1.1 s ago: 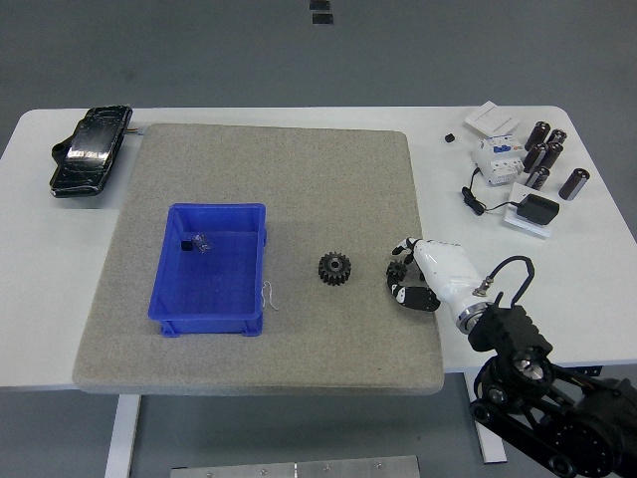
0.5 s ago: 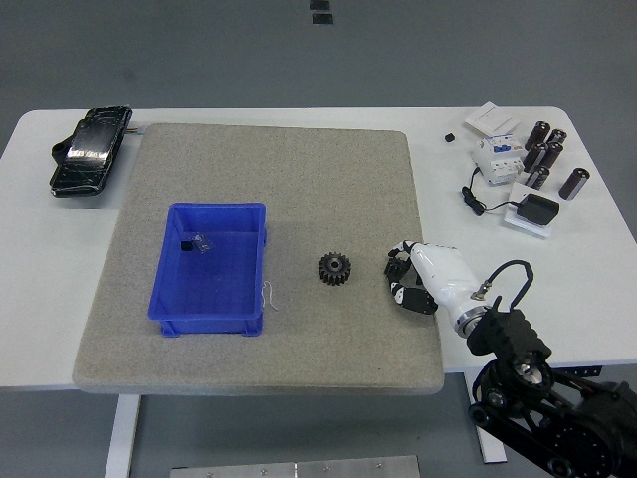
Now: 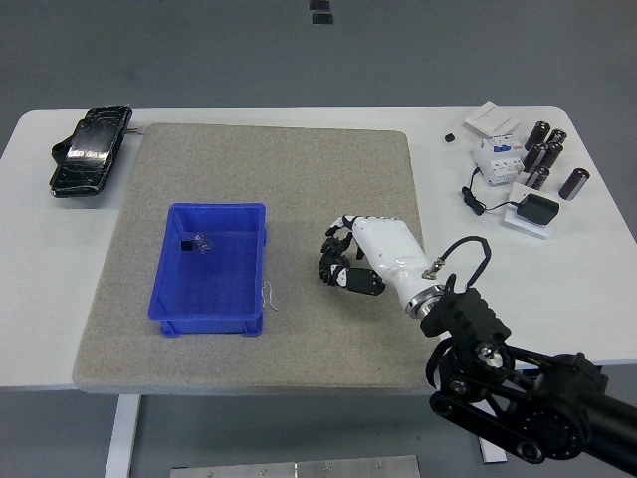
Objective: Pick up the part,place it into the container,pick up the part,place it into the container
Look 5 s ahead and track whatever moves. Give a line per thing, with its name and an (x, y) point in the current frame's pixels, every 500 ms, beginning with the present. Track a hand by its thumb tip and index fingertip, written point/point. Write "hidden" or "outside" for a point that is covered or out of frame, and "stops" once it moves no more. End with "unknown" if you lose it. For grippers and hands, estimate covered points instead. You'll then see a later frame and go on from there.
small black gear: (333, 249) (242, 264) (175, 302) (174, 313) (174, 313) (174, 313) (167, 318) stops
large black gear: (334, 269) (334, 269) (334, 269) (334, 269) (334, 269) (333, 270) (331, 275) (321, 257) (249, 251) (203, 281) (204, 290)
blue plastic bin: (210, 269) (210, 269) (205, 269) (203, 270) (203, 270) (203, 270) (198, 275) stops
white and black robot hand: (328, 262)/(329, 234) (238, 274)/(235, 250) (211, 288)/(197, 227) (296, 248)/(295, 187) (322, 296)/(320, 246) (320, 297)/(318, 253) (320, 285)/(318, 261) (310, 269)/(309, 242) (238, 268)/(232, 234) (194, 299)/(183, 265) (198, 306)/(189, 272)

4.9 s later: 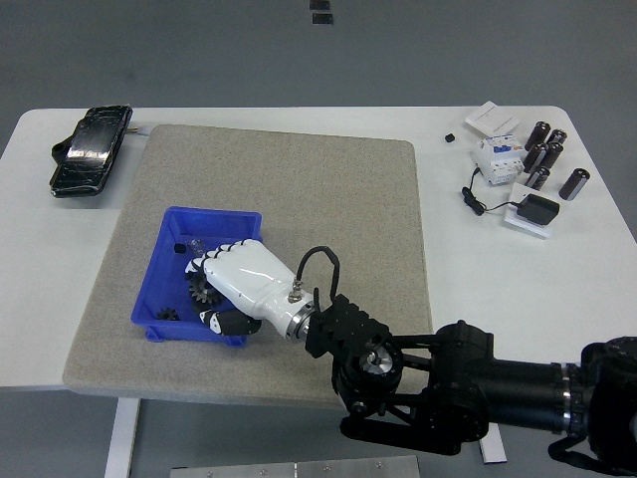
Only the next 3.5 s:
large black gear: (206, 289) (195, 295) (183, 307) stops
white and black robot hand: (197, 306)/(188, 275) (201, 305)/(190, 260) (254, 234)/(257, 192) (399, 178)/(405, 150) (496, 155)/(488, 110) (521, 140)/(513, 93) (527, 138)/(516, 92) (524, 142)/(513, 100)

